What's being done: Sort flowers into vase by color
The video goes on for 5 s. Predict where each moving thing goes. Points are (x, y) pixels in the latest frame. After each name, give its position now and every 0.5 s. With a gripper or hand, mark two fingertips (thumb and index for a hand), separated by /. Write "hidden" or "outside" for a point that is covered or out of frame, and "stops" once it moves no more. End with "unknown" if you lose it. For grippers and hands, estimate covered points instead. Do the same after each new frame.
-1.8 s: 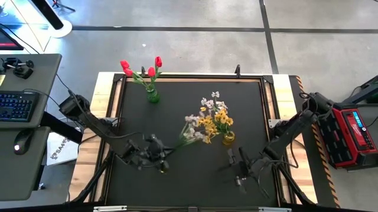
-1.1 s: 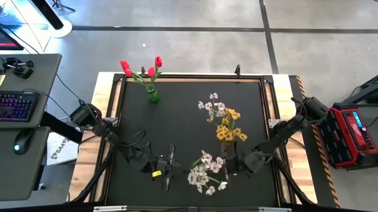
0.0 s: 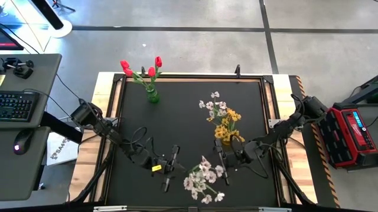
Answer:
pale pink blossom bunch: (202, 178) (211, 183) (211, 177) (210, 171) (214, 163) (231, 149) (248, 136) (252, 130) (245, 128) (240, 125) (239, 129)
left gripper: (188, 171)/(188, 172) (196, 175)/(196, 176) (197, 169)/(197, 172) (198, 164)/(198, 168) (199, 158)/(199, 164) (196, 153)/(197, 160) (194, 148)/(196, 156) stops
right gripper: (204, 160)/(208, 173) (206, 163)/(210, 175) (206, 164)/(208, 173) (206, 166)/(207, 171) (209, 165)/(209, 167) (223, 154)/(223, 156) (237, 143)/(238, 145) (241, 138)/(242, 140) (238, 135)/(238, 136) (233, 132)/(234, 134) (233, 135)/(234, 137)

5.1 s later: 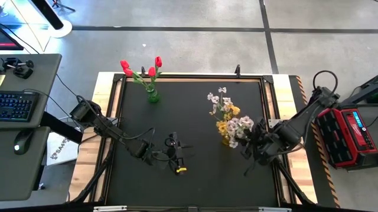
pale pink blossom bunch: (239, 130) (235, 130) (233, 132) (231, 133) (230, 133) (228, 134) (220, 128) (218, 133) (216, 135) stops
white blossom sprig: (221, 106) (223, 105) (227, 104) (228, 104) (228, 104) (228, 104) (236, 102) (242, 107) (246, 110) stops
left gripper: (194, 145)/(196, 154) (194, 145)/(196, 154) (194, 145)/(196, 154) (194, 146)/(196, 154) (194, 146)/(196, 155) (194, 146)/(196, 155) (194, 147)/(196, 155) (193, 147)/(196, 155) (190, 141)/(192, 150) (183, 127)/(184, 135) (176, 114)/(176, 121)
right gripper: (233, 136)/(234, 138) (236, 133)/(237, 135) (233, 135)/(234, 137) (232, 136)/(232, 138) (231, 137)/(232, 139) (230, 138)/(231, 140) (227, 133)/(227, 135) (233, 137)/(232, 143) (240, 138)/(238, 144) (246, 133)/(246, 137) (253, 128)/(254, 130)

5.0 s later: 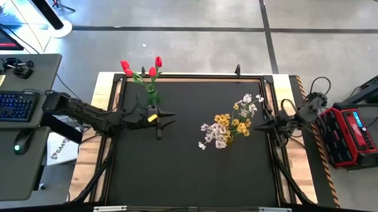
pale pink blossom bunch: (216, 135) (216, 135) (216, 135) (216, 135) (216, 135) (216, 135) (214, 139) (213, 124) (212, 104) (211, 84) (208, 78)
yellow flower bunch: (232, 124) (232, 124) (232, 124) (232, 124) (232, 124) (232, 124) (228, 127) (227, 114) (226, 99) (225, 83) (223, 80)
white blossom sprig: (246, 110) (246, 110) (246, 110) (246, 109) (246, 109) (245, 109) (239, 108) (237, 97) (237, 84) (237, 70) (238, 70)
yellow glass vase: (228, 138) (228, 138) (228, 138) (228, 138) (228, 138) (228, 138) (225, 138) (223, 128) (221, 116) (219, 103) (218, 100)
left gripper: (176, 114)/(176, 121) (162, 108)/(163, 114) (162, 110)/(163, 116) (161, 113)/(162, 119) (161, 114)/(162, 120) (161, 115)/(162, 121) (161, 115)/(162, 121) (162, 116)/(162, 122) (162, 117)/(163, 123) stops
right gripper: (253, 128)/(254, 130) (252, 129)/(253, 131) (247, 131)/(247, 139) (242, 133)/(241, 145) (236, 133)/(235, 144) (230, 132)/(230, 144) (225, 134)/(226, 144) (223, 124)/(224, 133) (220, 112)/(221, 121) (218, 100)/(219, 108) (223, 106)/(224, 114)

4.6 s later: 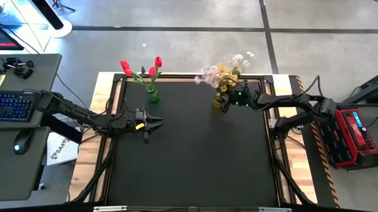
pale pink blossom bunch: (211, 79) (207, 78) (204, 77) stops
left gripper: (163, 118)/(164, 124) (163, 119)/(163, 125) (163, 121)/(163, 127) (162, 120)/(163, 126) (159, 116)/(160, 120) (154, 114)/(154, 116) (149, 118)/(149, 120) (148, 121)/(148, 123) stops
right gripper: (217, 97)/(219, 105) (224, 108)/(226, 117) (231, 119)/(233, 128) (237, 127)/(240, 136) (238, 129)/(241, 137) (237, 129)/(240, 138) (237, 129)/(240, 137) (237, 127)/(240, 136) (237, 125)/(239, 134) stops

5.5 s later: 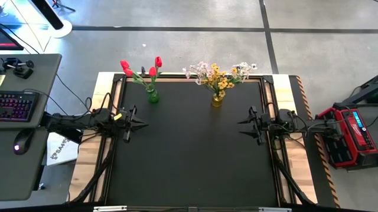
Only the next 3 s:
human hand: outside outside outside outside (1, 187)/(2, 201) (1, 191)/(1, 203) (20, 145)/(14, 134)

